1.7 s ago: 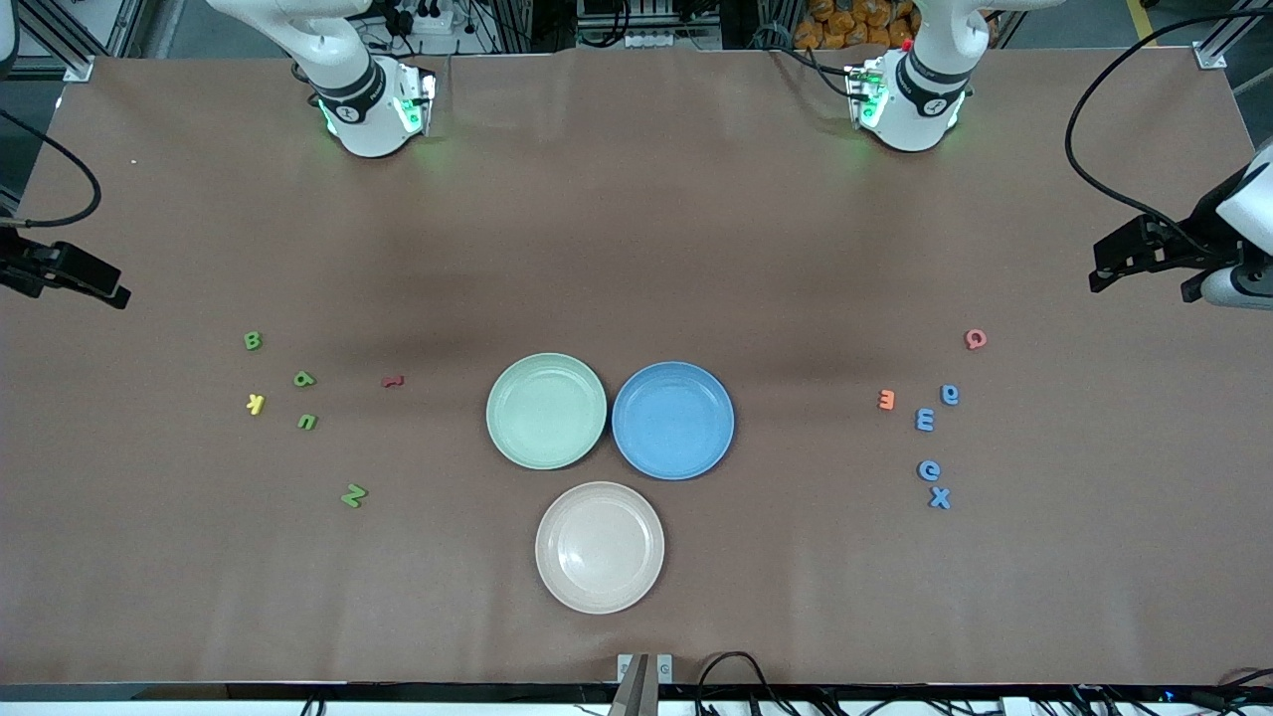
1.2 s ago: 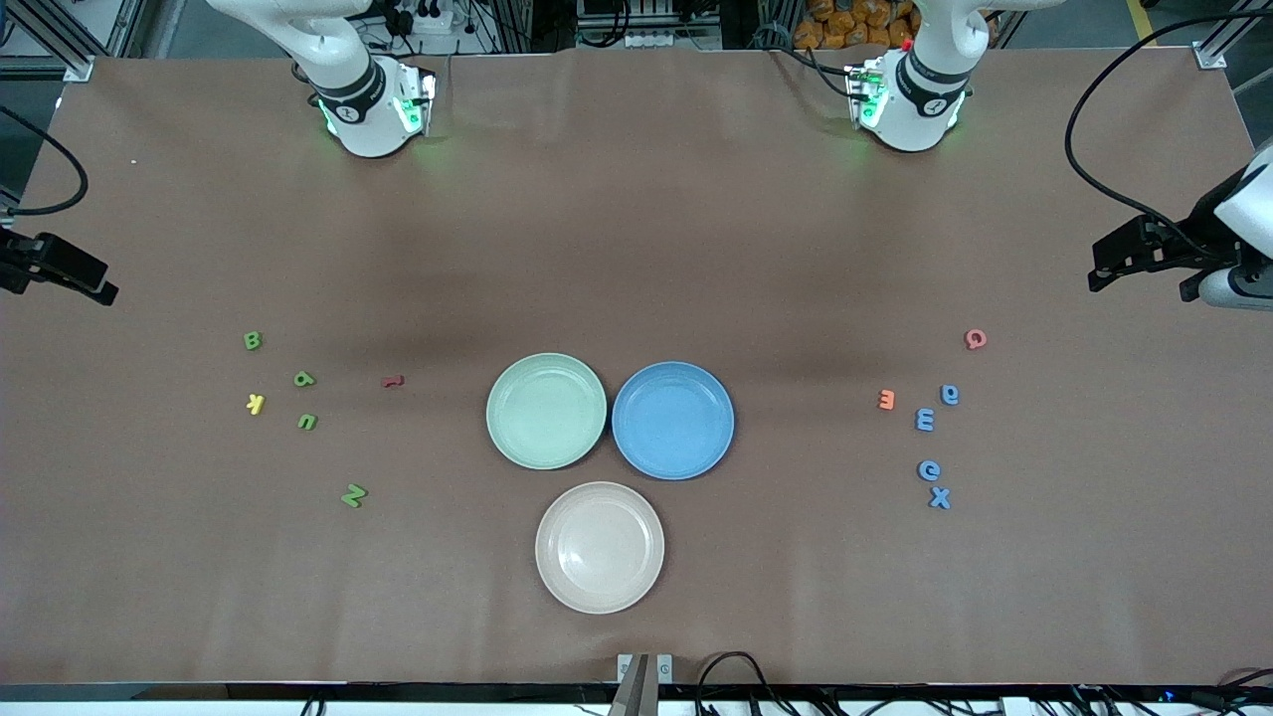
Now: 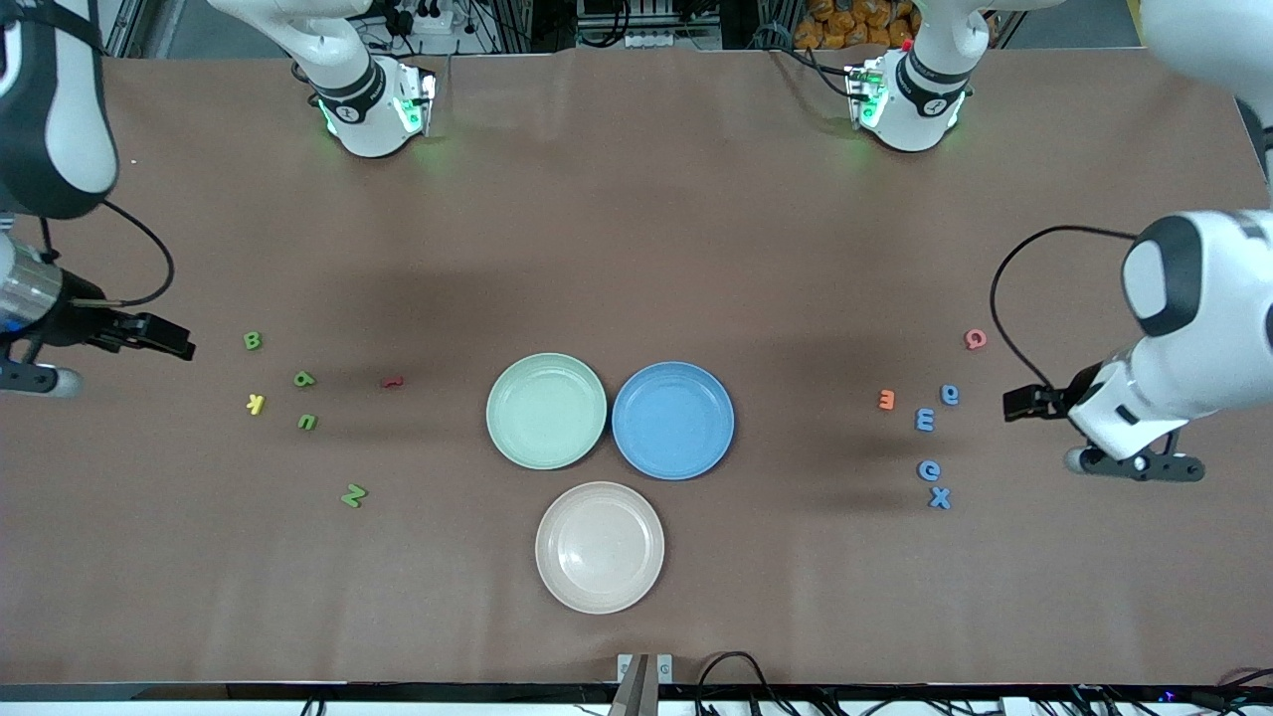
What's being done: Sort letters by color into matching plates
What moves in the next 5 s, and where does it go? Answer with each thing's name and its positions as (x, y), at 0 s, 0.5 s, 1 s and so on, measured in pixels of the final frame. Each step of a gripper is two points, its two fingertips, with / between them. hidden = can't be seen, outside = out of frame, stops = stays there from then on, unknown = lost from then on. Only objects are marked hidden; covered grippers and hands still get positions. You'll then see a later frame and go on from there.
robot's left gripper: (1009, 416)/(1075, 421) (957, 448)/(1017, 450) (940, 474)/(997, 476) (942, 488)/(998, 489) (932, 497)/(986, 496) (928, 497)/(982, 496) (924, 496)/(978, 495) (930, 499)/(966, 497) (940, 501)/(956, 500) (941, 509)/(957, 508) (888, 492)/(904, 489)
robot's right gripper: (123, 346)/(190, 353) (181, 358)/(242, 352) (197, 346)/(252, 327) (187, 343)/(238, 318) (198, 354)/(245, 327) (212, 358)/(257, 329) (225, 352)/(267, 321) (222, 347)/(259, 317) (222, 348)/(260, 318) (229, 352)/(266, 322) (231, 353)/(266, 324)

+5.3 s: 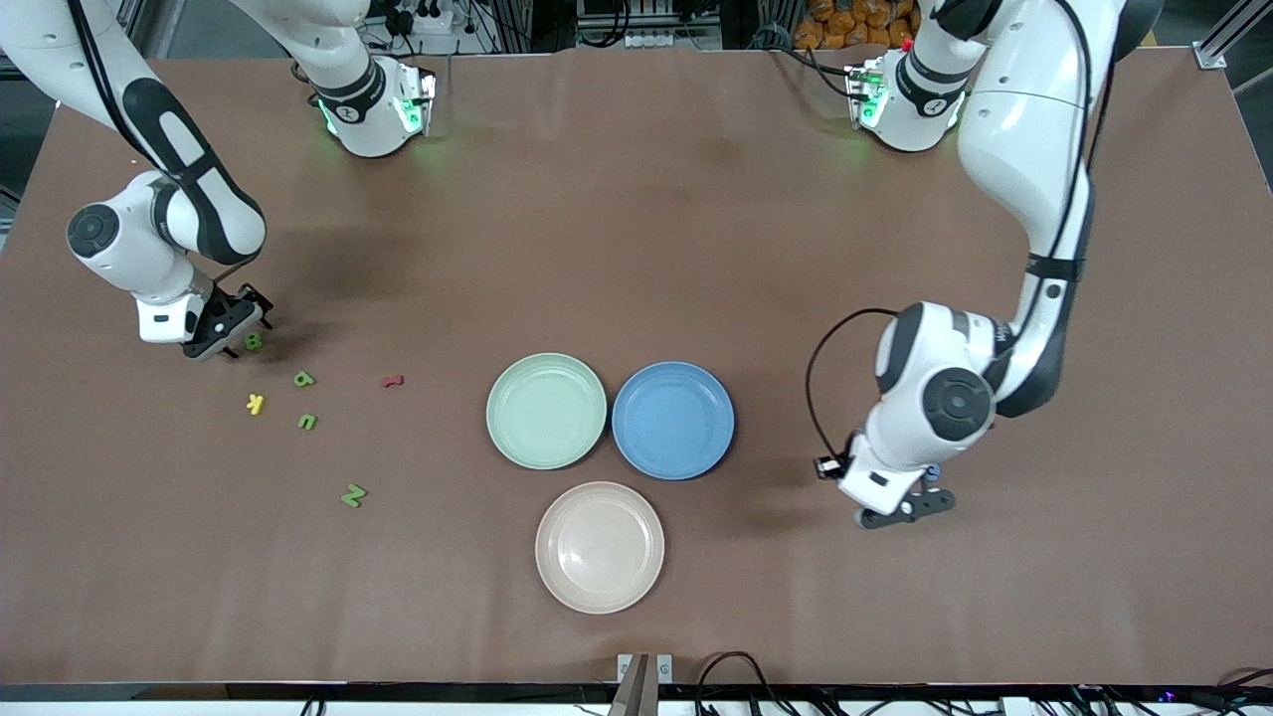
green letter B: (253, 340) (252, 340) (251, 345) (249, 350) (247, 359) (245, 368) (289, 383) (347, 396) (431, 404) (499, 414) (530, 417)
robot's left gripper: (836, 474)/(852, 470) (774, 449)/(790, 445) (729, 424)/(745, 420) (705, 407)/(721, 403) (692, 404)/(723, 396) (711, 423)/(763, 407) (813, 462)/(869, 453) (881, 466)/(938, 467) (895, 461)/(950, 477) (914, 458)/(966, 481) (910, 458)/(960, 482)
robot's right gripper: (234, 352)/(266, 326) (236, 352)/(263, 330) (240, 353)/(257, 339) (240, 353)/(254, 342) (233, 360)/(246, 351) (239, 370)/(253, 361) (279, 385)/(295, 380) (338, 390)/(354, 388) (426, 398)/(442, 400) (497, 408)/(512, 411) (505, 403)/(537, 409)

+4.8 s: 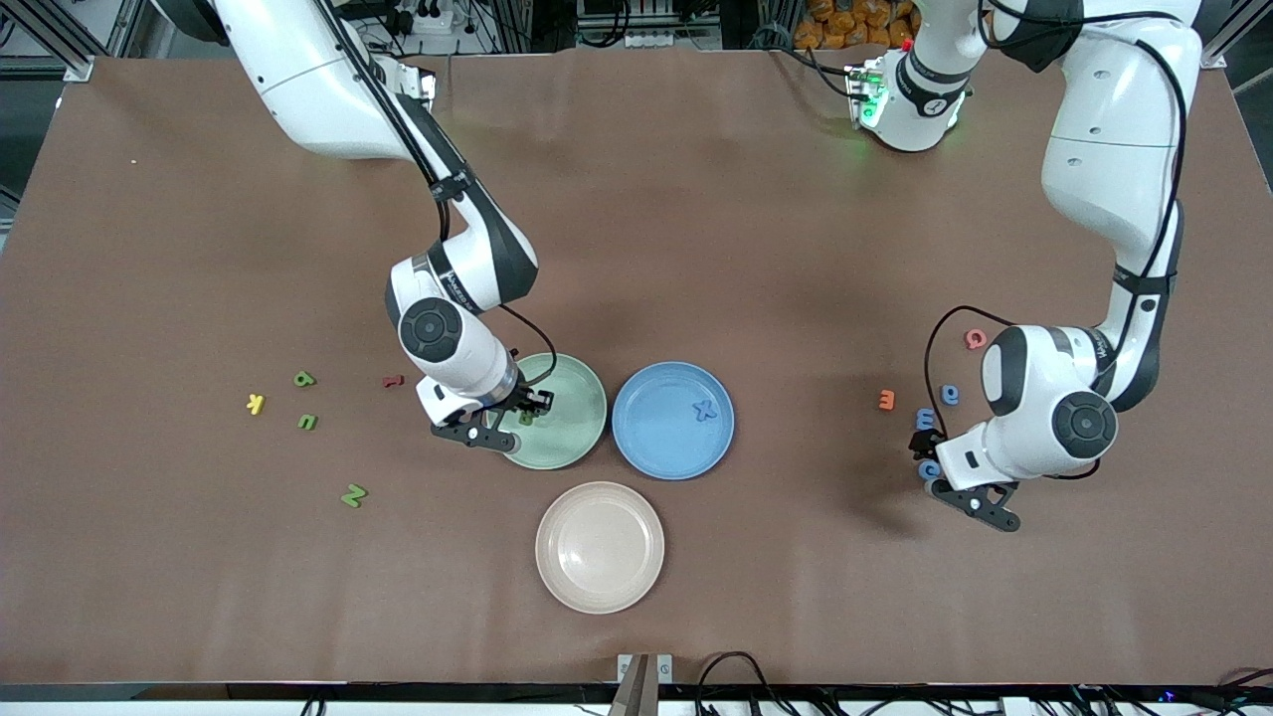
robot's left gripper: (918, 456)/(969, 481) (908, 460)/(958, 484) (909, 458)/(958, 481) (911, 460)/(961, 480) (922, 466)/(957, 479) (929, 469)/(948, 475) (907, 475)/(927, 479) (832, 465)/(852, 466) (769, 443)/(789, 442) (720, 418)/(740, 416) (697, 406)/(717, 404)
robot's right gripper: (516, 406)/(537, 410) (461, 405)/(514, 409) (380, 422)/(434, 422) (313, 414)/(365, 419) (274, 397)/(323, 404) (246, 378)/(294, 387) (256, 372)/(303, 380) (268, 374)/(314, 382) (276, 372)/(322, 379) (286, 373)/(323, 378) (293, 376)/(315, 379)

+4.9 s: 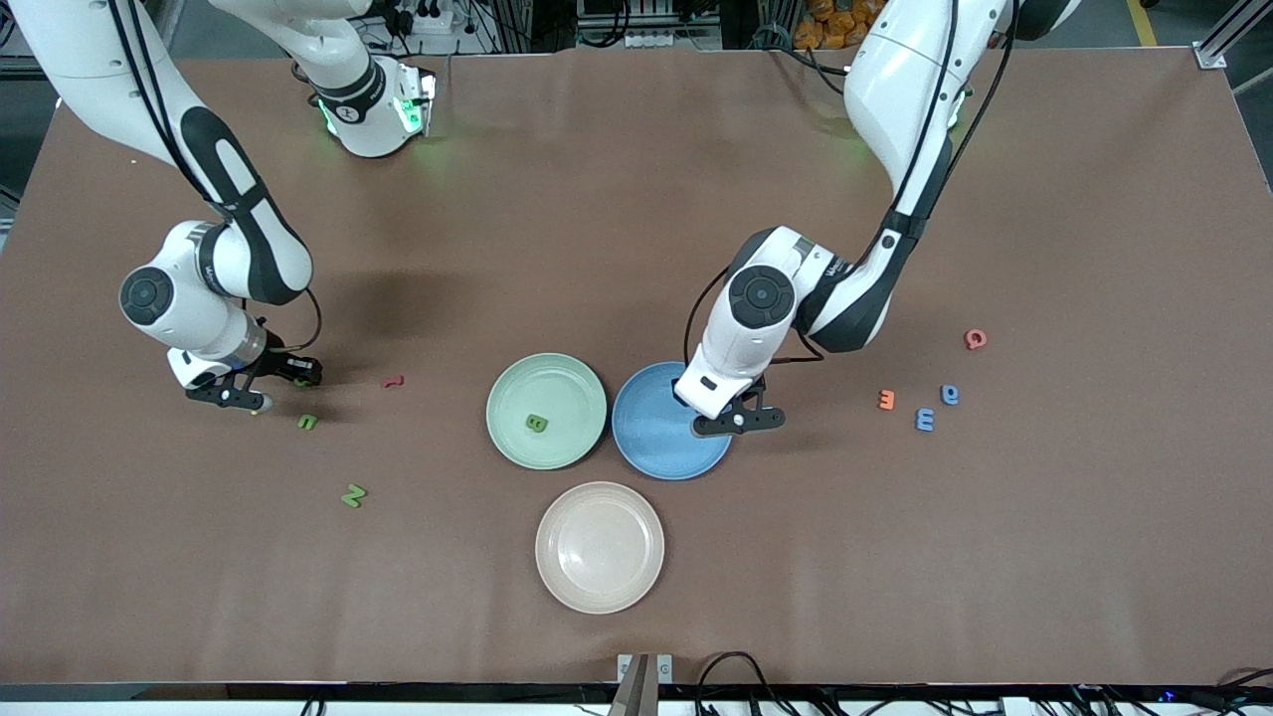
green letter P: (302, 378) (304, 376) (306, 374) (353, 384) (413, 397) (471, 409) (507, 416) stops
robot's left gripper: (697, 406)/(717, 404) (682, 400)/(717, 398) (700, 413)/(753, 409) (795, 444)/(850, 440) (877, 425)/(931, 425) (934, 400)/(988, 403) (932, 393)/(984, 394) (932, 392)/(983, 394) (937, 393)/(987, 395) (947, 397)/(971, 398) (950, 398)/(966, 399)
robot's right gripper: (292, 375)/(317, 379) (295, 375)/(314, 378) (299, 373)/(319, 375) (326, 385)/(347, 388) (383, 396)/(404, 399) (464, 409)/(485, 412) (504, 411)/(524, 415) (486, 411)/(526, 416) (414, 423)/(466, 428) (338, 436)/(389, 443) (286, 421)/(337, 432)

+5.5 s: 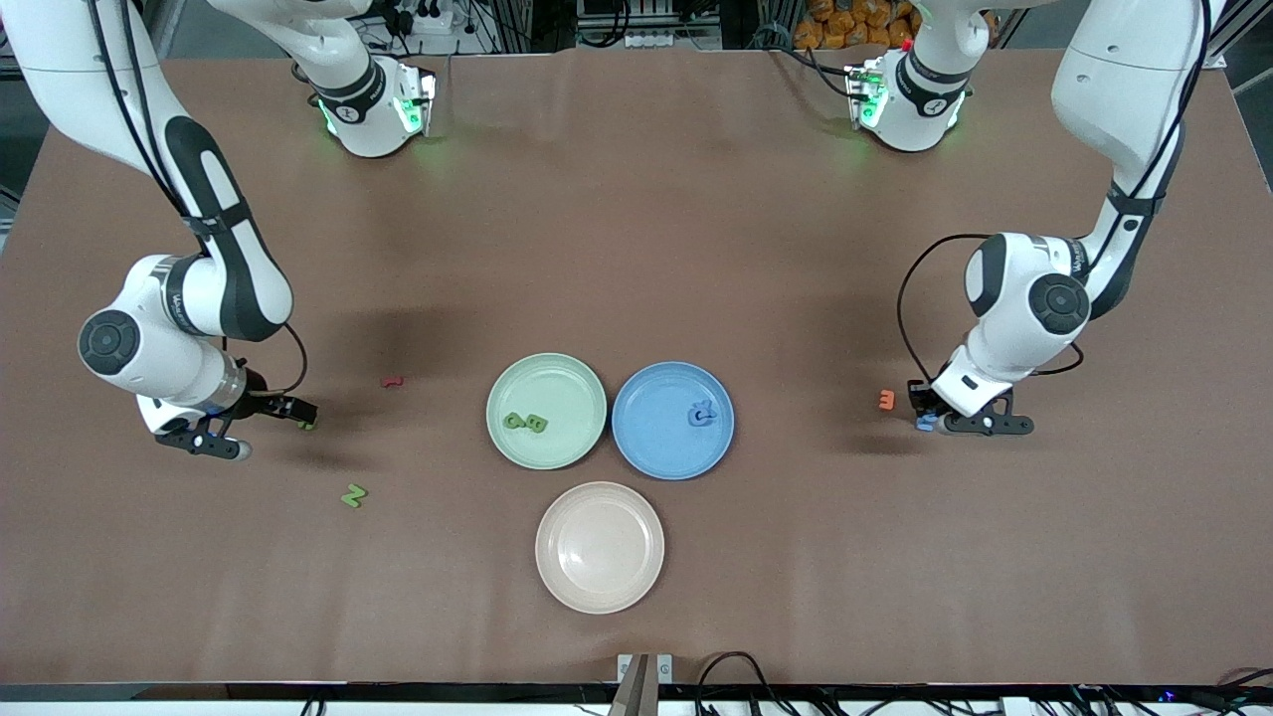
green letter U: (306, 422) (306, 422) (306, 422) (306, 422) (306, 422) (306, 422) (305, 420) (334, 426) (400, 416) (450, 411) (493, 408)
blue letter D: (925, 410) (859, 407) (801, 398) (766, 393) (721, 390) (682, 391) (664, 395) (667, 404) stops
robot's left gripper: (919, 413)/(934, 413) (851, 408)/(866, 408) (794, 399)/(809, 397) (763, 395)/(778, 393) (725, 391)/(740, 388) (680, 391)/(695, 388) (665, 398)/(680, 394) (652, 402)/(688, 393) (698, 425)/(750, 415) (778, 441)/(832, 435) (853, 440)/(907, 437)
robot's right gripper: (261, 408)/(310, 418) (265, 411)/(313, 421) (275, 415)/(322, 425) (286, 416)/(324, 424) (295, 418)/(318, 422) (299, 419)/(313, 422) (298, 417)/(312, 419) (327, 427)/(342, 429) (390, 419)/(405, 420) (455, 400)/(470, 400) (509, 403)/(525, 402)

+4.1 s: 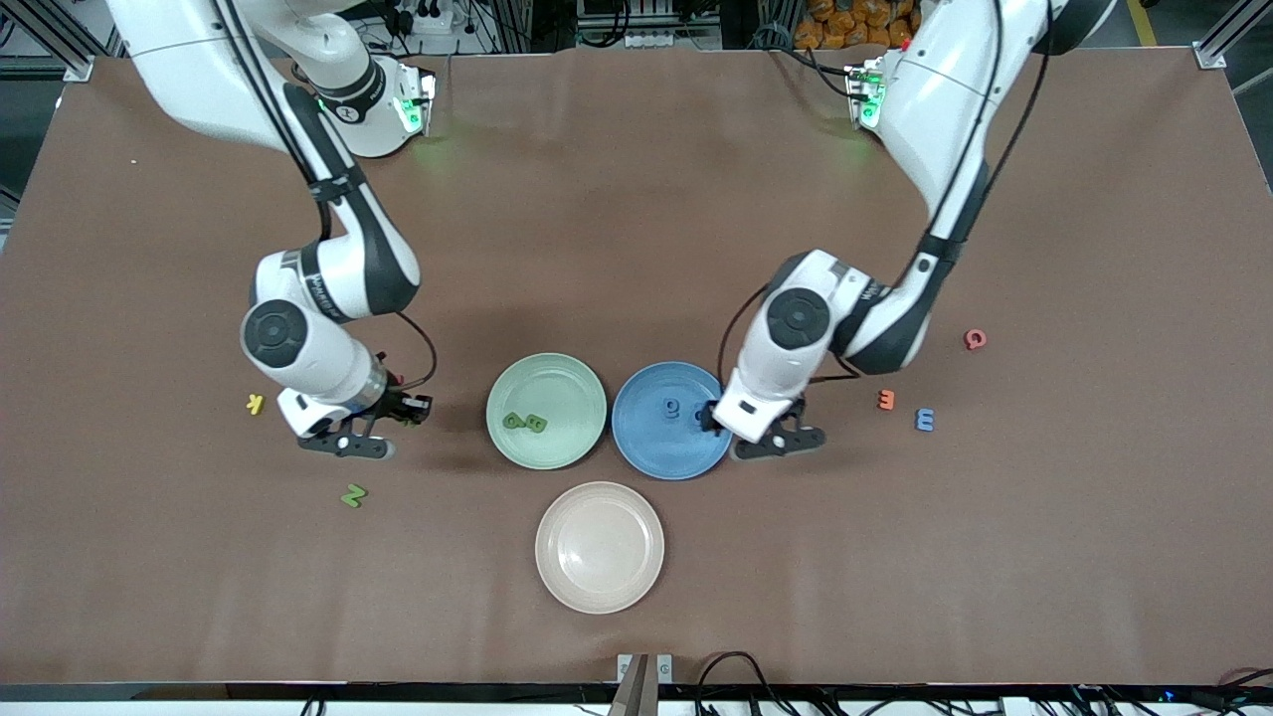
green letter U: (414, 414) (457, 410) (501, 407) (543, 404) stops
robot's left gripper: (716, 430)/(768, 421) (790, 441)/(844, 435) (866, 437)/(919, 435) (901, 430)/(954, 429) (903, 425)/(956, 424) (911, 419)/(963, 421) (907, 416)/(959, 418) (904, 417)/(956, 419) (907, 418)/(952, 420) (921, 422)/(936, 422) (921, 422)/(936, 423)
robot's right gripper: (403, 416)/(418, 417) (464, 399)/(480, 399) (516, 403)/(532, 402) (506, 411)/(548, 407) (444, 431)/(499, 430) (360, 454)/(414, 462) (328, 460)/(376, 479) (318, 473)/(363, 495) (322, 475)/(366, 497) (326, 479)/(369, 501) (336, 487)/(368, 502)

